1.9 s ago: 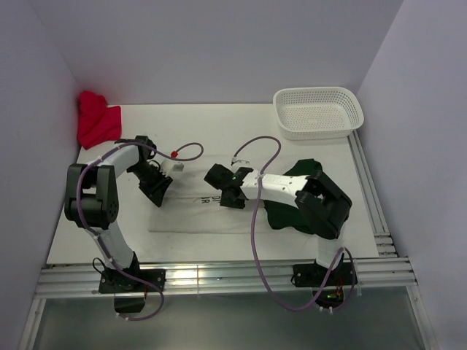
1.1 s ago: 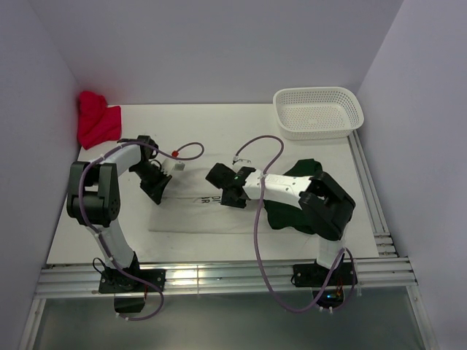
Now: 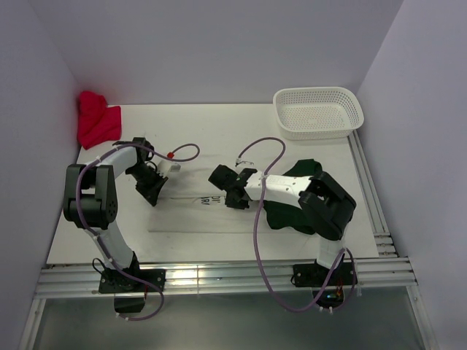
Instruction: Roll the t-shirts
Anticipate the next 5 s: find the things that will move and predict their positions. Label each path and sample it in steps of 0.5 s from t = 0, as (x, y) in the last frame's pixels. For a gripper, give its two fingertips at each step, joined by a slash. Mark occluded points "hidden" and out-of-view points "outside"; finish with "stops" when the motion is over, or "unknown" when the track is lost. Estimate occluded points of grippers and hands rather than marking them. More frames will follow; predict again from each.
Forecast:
robot's left gripper: (155, 204)/(155, 204) (154, 203)/(156, 204) (141, 177)/(152, 184) (158, 173)/(168, 176) (159, 173)/(169, 176) (159, 173)/(169, 176) (161, 174)/(166, 175) (165, 176)/(165, 176) stops
robot's right gripper: (236, 205)/(238, 206) (236, 200)/(236, 200) (216, 192)/(222, 193) (159, 209)/(164, 209) (150, 221)/(156, 221) (147, 226)/(156, 225) (152, 227)/(152, 227) (154, 226)/(154, 226) (157, 224)/(158, 224) (152, 223)/(158, 222) (153, 224)/(159, 222)

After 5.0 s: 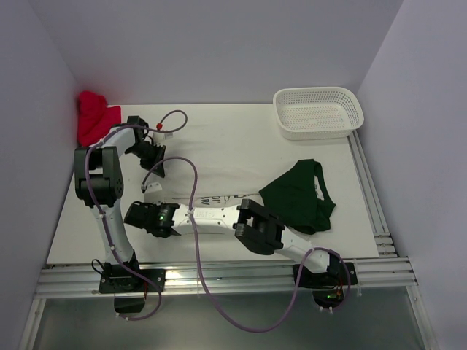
white and green t-shirt: (242, 198) (242, 198) (243, 198) (244, 198) (248, 198) (251, 198) (254, 198) stops
robot's left gripper: (165, 176)/(165, 176) (165, 176)/(165, 176) (165, 175)/(165, 175) (165, 171)/(165, 171) (170, 168)/(170, 168) (180, 166)/(180, 166) (187, 171)/(187, 171) (184, 167)/(194, 174) (186, 149)/(200, 158) (155, 154)/(169, 159) (171, 171)/(181, 172)
robot's right gripper: (153, 224)/(159, 222) (154, 226)/(159, 225) (155, 226)/(155, 226) (157, 219)/(157, 219) (168, 219)/(168, 219) (177, 219)/(177, 219) (183, 223)/(183, 223) (186, 224)/(186, 224) (189, 226)/(193, 227) (170, 211)/(175, 212) (174, 214)/(178, 215)

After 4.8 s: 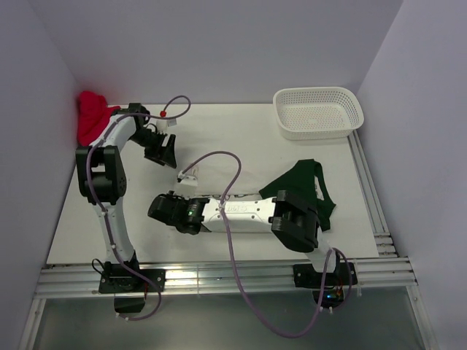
robot's left gripper: (165, 164)/(176, 166) (174, 174)/(183, 174) (177, 175)/(186, 175) (178, 176)/(186, 175) (178, 177)/(185, 176) (180, 178)/(180, 178) (176, 177)/(176, 177) (170, 175)/(170, 175) (176, 175)/(176, 175) (182, 175)/(182, 176) (185, 173)/(190, 177)
robot's right gripper: (168, 212)/(173, 213) (178, 218)/(182, 218) (181, 221)/(187, 221) (165, 211)/(173, 212) (170, 219)/(181, 220) (172, 222)/(178, 222) (174, 223)/(174, 223) (173, 221)/(173, 221) (176, 222)/(176, 222) (179, 223)/(179, 223) (182, 225)/(182, 225)

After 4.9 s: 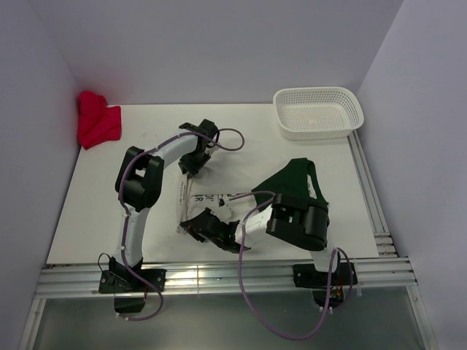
robot's left gripper: (185, 174)/(190, 177) (190, 174)/(195, 178) (190, 175)/(195, 179) (190, 175)/(195, 179) (190, 175)/(195, 179) (190, 175)/(195, 179) (190, 174)/(196, 179) (192, 159)/(204, 169) (168, 148)/(182, 155) (173, 178)/(184, 180) (185, 183)/(191, 183)
robot's right gripper: (182, 225)/(182, 225) (184, 226)/(184, 226) (185, 224)/(191, 229) (173, 211)/(182, 215) (181, 202)/(191, 205) (178, 199)/(185, 201) (188, 202)/(188, 202) stops

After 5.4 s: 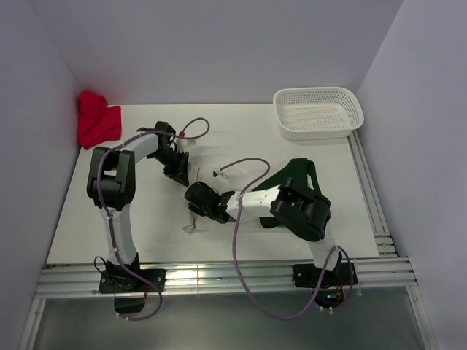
robot's left gripper: (187, 185)/(187, 185) (184, 183)/(184, 183) (185, 183)/(185, 183) (185, 183)/(185, 183) (185, 183)/(185, 183) (184, 181)/(188, 183) (184, 161)/(195, 166) (179, 185)/(187, 186) (187, 185)/(191, 185) stops
robot's right gripper: (191, 204)/(193, 205) (182, 198)/(188, 200) (178, 204)/(185, 205) (176, 211)/(186, 212) (179, 217)/(188, 217) (184, 218)/(186, 219) (183, 218)/(184, 219) (185, 220)/(186, 221) (186, 220)/(186, 221) (183, 215)/(191, 220) (178, 202)/(189, 206)

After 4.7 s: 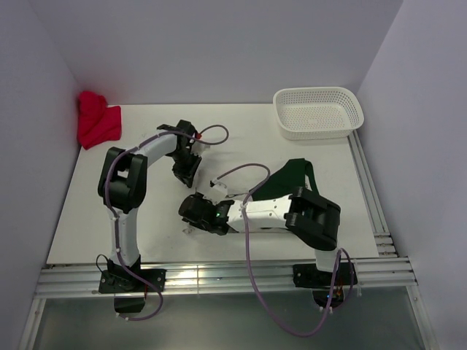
robot's left gripper: (189, 186)/(190, 187) (188, 185)/(190, 187) (188, 185)/(191, 187) (185, 180)/(195, 185) (182, 173)/(193, 175) (190, 187)/(194, 187) (192, 187)/(194, 188) (190, 185)/(192, 185) (190, 184)/(192, 184) (190, 182)/(194, 184) (187, 169)/(199, 173)
robot's right gripper: (186, 214)/(195, 219) (180, 199)/(190, 201) (187, 201)/(194, 202) (195, 204)/(197, 205) (196, 203)/(198, 204) (194, 203)/(195, 204) (195, 200)/(202, 206) (184, 193)/(193, 196) (185, 200)/(194, 200) (189, 203)/(197, 203) (196, 204)/(204, 206)

